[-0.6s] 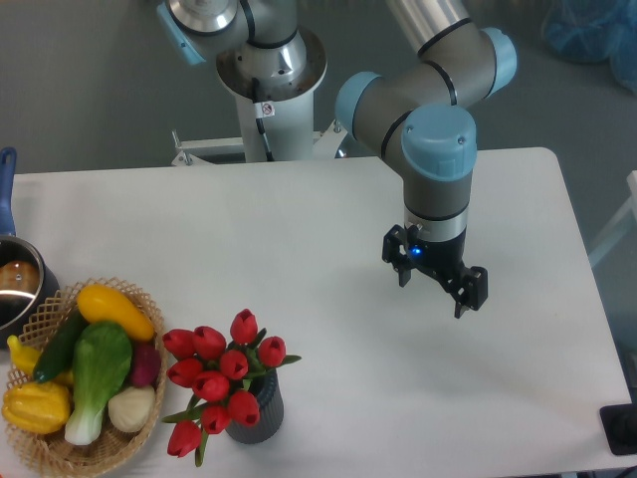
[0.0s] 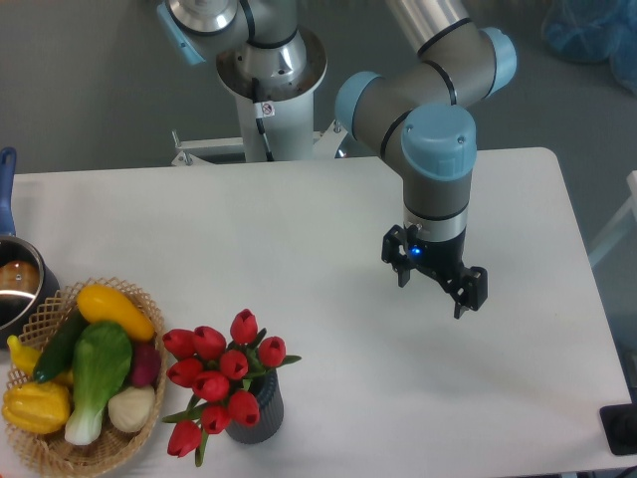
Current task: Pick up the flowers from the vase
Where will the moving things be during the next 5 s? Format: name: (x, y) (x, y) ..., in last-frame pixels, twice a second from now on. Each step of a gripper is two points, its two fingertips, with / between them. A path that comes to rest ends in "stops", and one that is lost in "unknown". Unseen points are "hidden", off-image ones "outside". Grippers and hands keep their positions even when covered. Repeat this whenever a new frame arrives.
red tulip bouquet: (223, 380) (223, 380) (223, 380) (223, 380) (223, 380) (222, 380) (220, 380) (218, 380) (213, 375) (230, 358) (249, 330)
dark grey ribbed vase: (254, 400) (254, 400) (254, 400) (254, 400) (254, 400) (252, 398) (251, 394) (248, 389) (241, 375) (235, 373) (235, 373)
gripper: (456, 313)/(405, 284) (441, 319)/(392, 290) (389, 346)/(337, 314) (339, 361)/(283, 327) (296, 366)/(243, 324) (274, 372)/(227, 321) (259, 375)/(223, 332) (239, 355)/(239, 355) (227, 344)/(227, 344) (248, 327)/(248, 327) (257, 305)/(257, 305)

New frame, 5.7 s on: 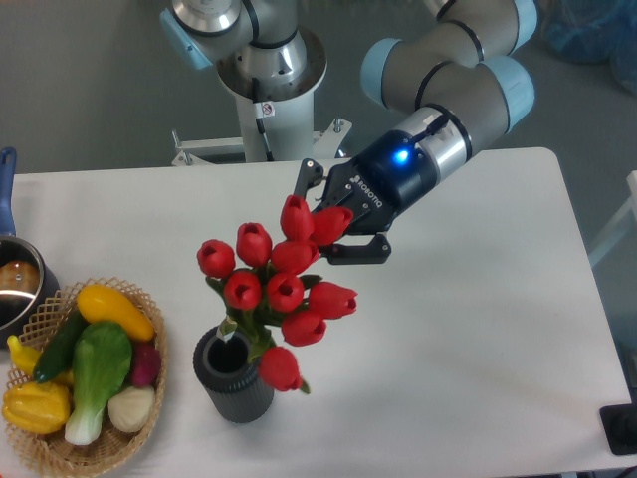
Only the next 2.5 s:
red tulip bouquet: (276, 290) (317, 254) (366, 278) (413, 285) (431, 278) (420, 278)
gripper: (278, 259)/(278, 259) (315, 230)/(315, 230) (375, 265)/(375, 265) (423, 260)/(423, 260) (445, 244)/(443, 243) (400, 250)/(398, 249)

